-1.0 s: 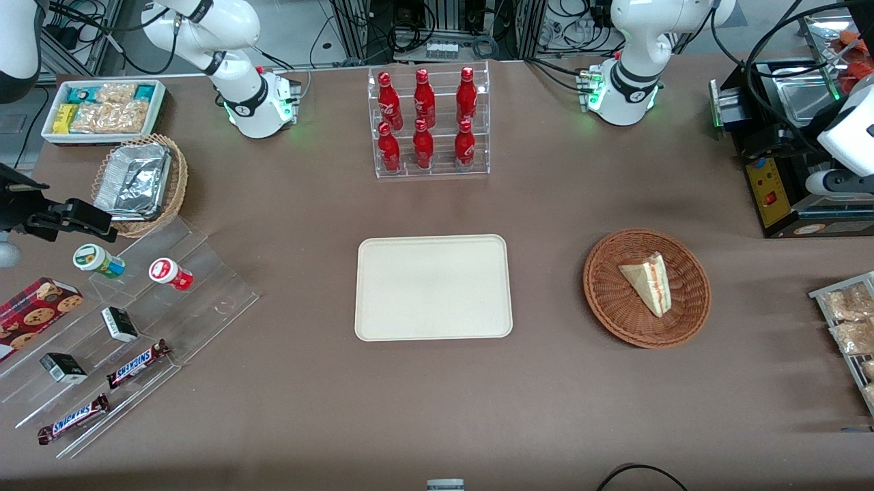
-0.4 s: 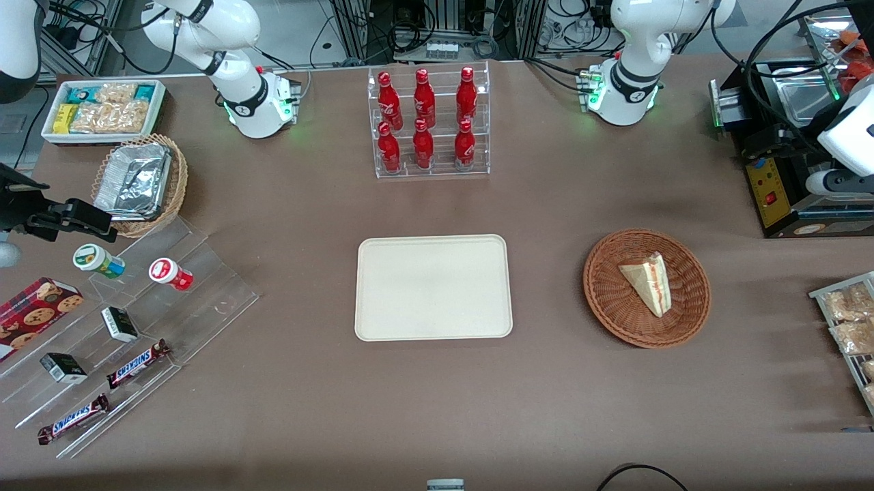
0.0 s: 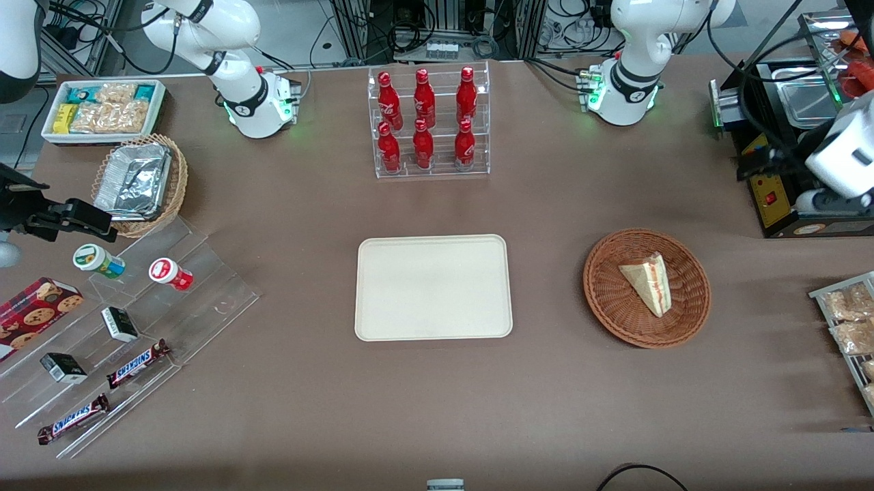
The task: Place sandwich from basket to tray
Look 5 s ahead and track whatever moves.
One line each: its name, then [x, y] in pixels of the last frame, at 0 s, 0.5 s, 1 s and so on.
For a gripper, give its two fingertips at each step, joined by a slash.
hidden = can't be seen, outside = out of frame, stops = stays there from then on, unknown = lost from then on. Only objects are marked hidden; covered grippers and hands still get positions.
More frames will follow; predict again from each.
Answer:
wrapped triangular sandwich: [650, 282] [650, 282] [650, 282] [650, 282] [650, 282] [650, 282] [653, 281] [660, 277] [662, 273] [585, 275] [514, 278]
gripper: [740, 176]/[796, 176] [706, 218]/[754, 212] [685, 237]/[728, 226] [660, 249]/[698, 236] [649, 263]/[685, 248] [638, 278]/[671, 262] [642, 278]/[659, 269] [651, 273]/[660, 268] [663, 262]/[669, 259] [588, 253]/[595, 253] [513, 260]/[519, 260]

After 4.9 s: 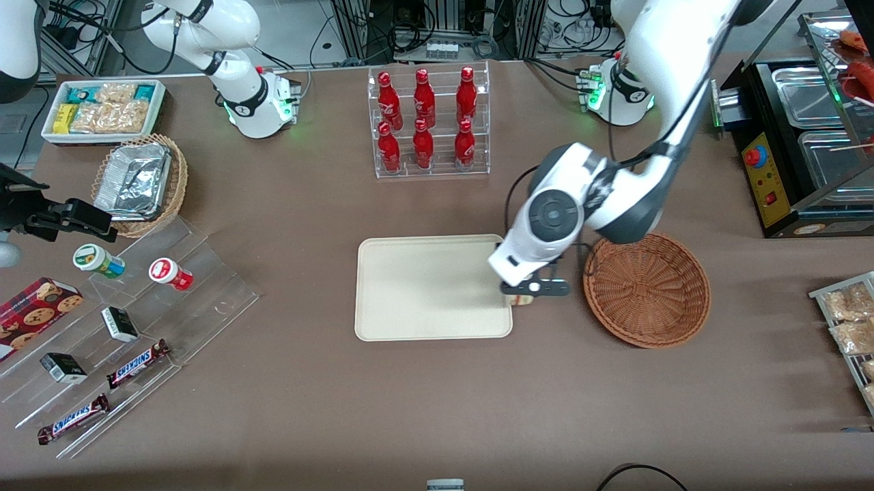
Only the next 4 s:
wrapped triangular sandwich: [520, 277] [487, 283] [473, 290] stops
gripper: [523, 258]/[529, 258] [484, 266]/[490, 267] [474, 278]/[480, 278] [465, 284]/[480, 285] [447, 282]/[483, 282] [454, 287]/[493, 286] [497, 294]/[542, 291] [581, 283]/[630, 272] [676, 231]/[731, 221]

